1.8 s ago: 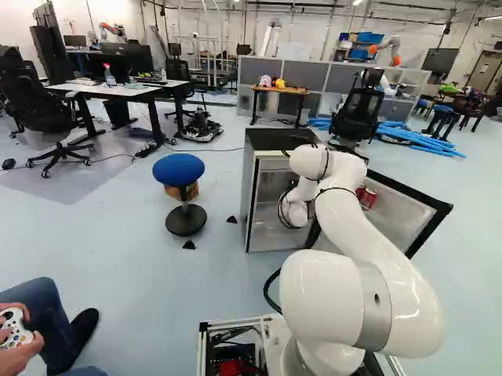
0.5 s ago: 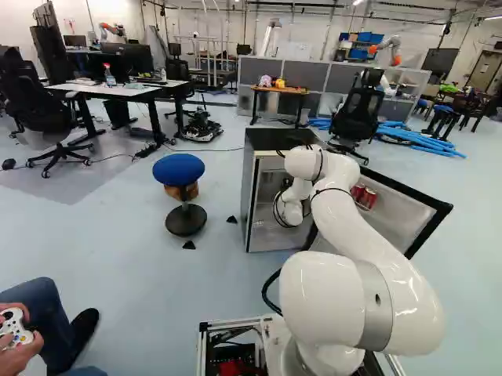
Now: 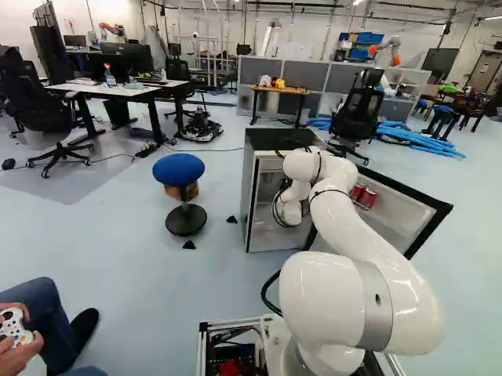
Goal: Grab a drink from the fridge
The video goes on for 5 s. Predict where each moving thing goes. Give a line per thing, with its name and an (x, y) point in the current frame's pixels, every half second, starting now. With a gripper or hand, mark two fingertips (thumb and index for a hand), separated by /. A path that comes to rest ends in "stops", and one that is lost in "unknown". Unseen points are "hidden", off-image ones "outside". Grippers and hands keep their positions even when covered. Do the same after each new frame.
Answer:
robot's right gripper: (285, 183)/(301, 186) (289, 183)/(297, 185) (289, 185)/(297, 186) (291, 186)/(299, 188) (293, 187)/(301, 188) (294, 187)/(303, 189) (296, 187)/(306, 189) (299, 188)/(309, 190) (301, 188)/(311, 191) (300, 185)/(312, 188) (302, 178)/(314, 181)

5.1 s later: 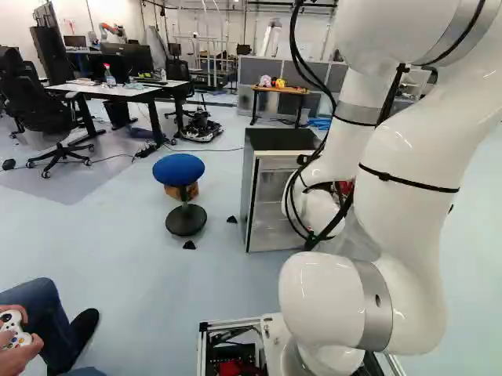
robot's right gripper: (302, 177)/(314, 179) (304, 169)/(316, 172) (304, 166)/(316, 168) (303, 162)/(315, 164) (302, 157)/(314, 160) (300, 152)/(312, 154) (297, 147)/(308, 149) (293, 141)/(304, 143) (288, 134)/(299, 136) (283, 128)/(293, 130) (278, 125)/(288, 126)

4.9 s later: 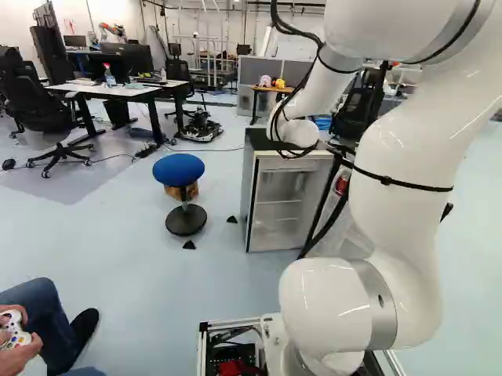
hand on the left: (9, 319)/(26, 322) (9, 320)/(26, 322) (8, 320)/(26, 322) (7, 320)/(26, 322) (7, 320)/(26, 322) (6, 321)/(25, 322) (4, 321)/(23, 322) (3, 321)/(23, 322) (0, 324)/(25, 322) (0, 326)/(25, 322) (1, 332)/(25, 323)
hand on the right: (10, 334)/(35, 334) (9, 334)/(35, 334) (9, 334)/(35, 334) (9, 334)/(35, 334) (9, 334)/(35, 334) (9, 334)/(35, 334) (9, 334)/(35, 334) (16, 338)/(35, 333) (16, 339)/(34, 333) (14, 331)/(33, 334) (3, 341)/(33, 334)
robot's right gripper: (278, 125)/(288, 127) (274, 122)/(284, 123) (271, 119)/(280, 120) (268, 117)/(277, 118) (266, 117)/(275, 118) (264, 118)/(273, 119) (264, 120)/(272, 121) (264, 123)/(272, 124) (260, 122)/(276, 124) (258, 124)/(280, 127) (260, 121)/(284, 124)

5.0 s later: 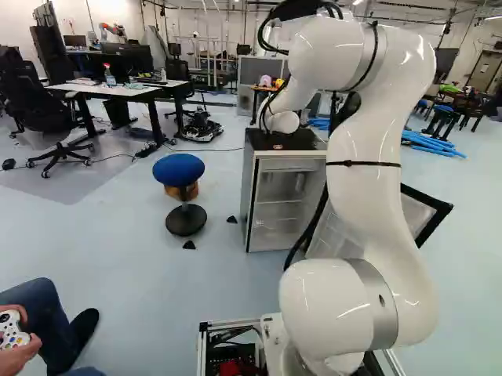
hand on the right: (2, 341)/(33, 334) (11, 344)/(33, 334) (16, 346)/(33, 334) stops
robot's right gripper: (260, 121)/(284, 124) (264, 127)/(289, 129) (270, 135)/(297, 135) (282, 140)/(310, 139) (295, 143)/(326, 143) (309, 142)/(342, 142) (323, 135)/(357, 137) (334, 136)/(370, 138) (345, 137)/(381, 140) (355, 141)/(392, 145) (364, 145)/(402, 151)

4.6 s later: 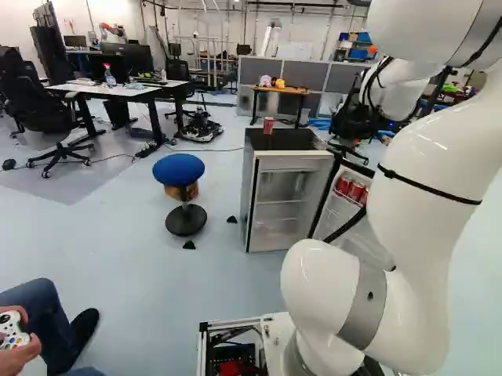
robot's right gripper: (357, 142)/(394, 146) (366, 146)/(404, 152) (375, 149)/(413, 158) (381, 153)/(419, 163) (382, 158)/(419, 170) (381, 166)/(414, 179) (378, 171)/(409, 186) (376, 176)/(407, 191) (376, 178)/(407, 194) (377, 181)/(409, 198) (377, 185)/(410, 202)

